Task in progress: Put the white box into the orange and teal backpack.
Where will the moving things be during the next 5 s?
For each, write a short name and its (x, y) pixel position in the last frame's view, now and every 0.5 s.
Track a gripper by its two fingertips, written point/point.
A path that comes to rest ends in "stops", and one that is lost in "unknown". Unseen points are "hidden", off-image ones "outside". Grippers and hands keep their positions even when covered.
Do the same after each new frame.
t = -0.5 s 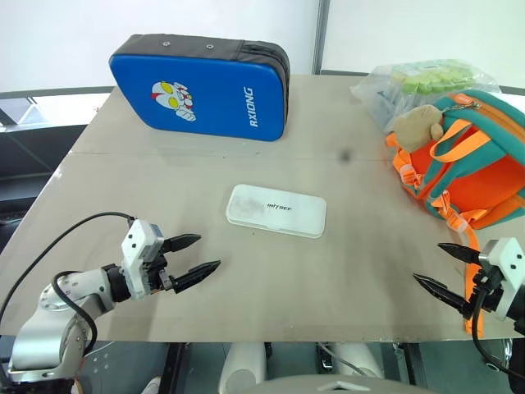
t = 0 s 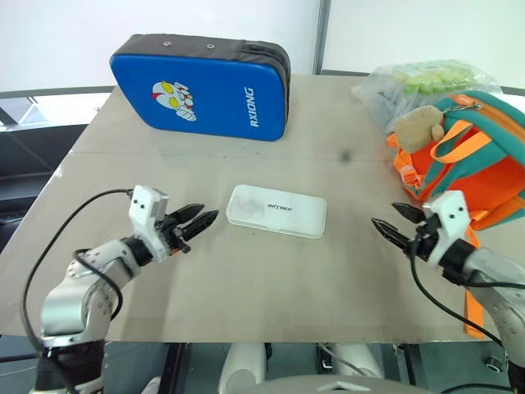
white flat plastic box: (276, 211) (277, 216) (278, 222) (278, 225) (278, 225) (268, 214) (273, 212) (274, 196) (249, 168) (208, 144) (167, 120)
orange and teal backpack: (468, 160) (468, 160) (468, 160) (468, 160) (468, 160) (468, 160) (468, 160) (464, 155) (437, 151) (385, 158) (332, 166)
beige plush keychain: (418, 128) (418, 128) (418, 128) (418, 128) (418, 128) (418, 128) (418, 128) (411, 117) (384, 113) (345, 147) (305, 181)
left gripper: (218, 212)/(204, 205) (209, 217)/(196, 214) (199, 223)/(188, 224) (203, 236)/(192, 239) (247, 218)/(238, 231) (258, 215)/(249, 223) (264, 214)/(254, 222) (266, 200)/(257, 209) (242, 176)/(233, 187) (201, 156)/(190, 168) (161, 135)/(148, 149)
right gripper: (371, 218)/(391, 204) (360, 219)/(374, 209) (350, 220)/(357, 214) (341, 221)/(344, 217) (326, 220)/(327, 215) (314, 214)/(315, 209) (416, 187)/(441, 175) (417, 146)/(437, 141) (389, 137)/(402, 137) (358, 157)/(368, 156) (326, 177)/(335, 174)

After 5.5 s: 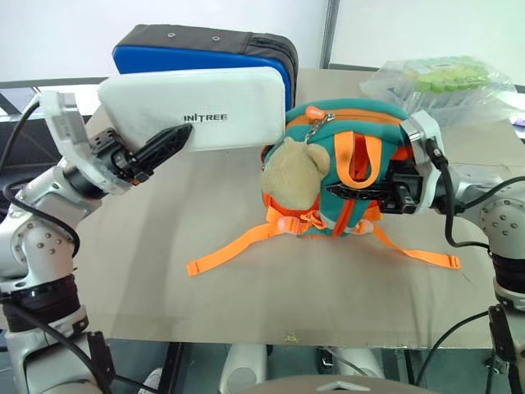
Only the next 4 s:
white flat plastic box: (194, 109) (272, 156) hidden hidden hidden hidden hidden hidden hidden
orange and teal backpack: (341, 167) (345, 168) (354, 171) (347, 168) (339, 163) (320, 148) (320, 144) (323, 155) (322, 165)
beige plush keychain: (294, 174) (295, 181) (304, 163) (299, 158) (282, 146) (208, 111) (208, 158) (219, 186) (230, 203)
left gripper: (193, 125)/(180, 140) (269, 172)/(256, 162) (349, 165)/(340, 152) (335, 179)/(317, 162) (316, 168)/(293, 159) (233, 108)/(216, 111) (230, 156)/(218, 156) (242, 188)/(223, 177) (226, 233)/(202, 214)
right gripper: (325, 188)/(334, 182) (325, 190)/(334, 185) (322, 186)/(332, 181) (322, 182)/(331, 178) (325, 171)/(334, 168) (342, 125)/(349, 127) (354, 112)/(362, 111) (359, 168)/(381, 146) (400, 240)/(426, 209)

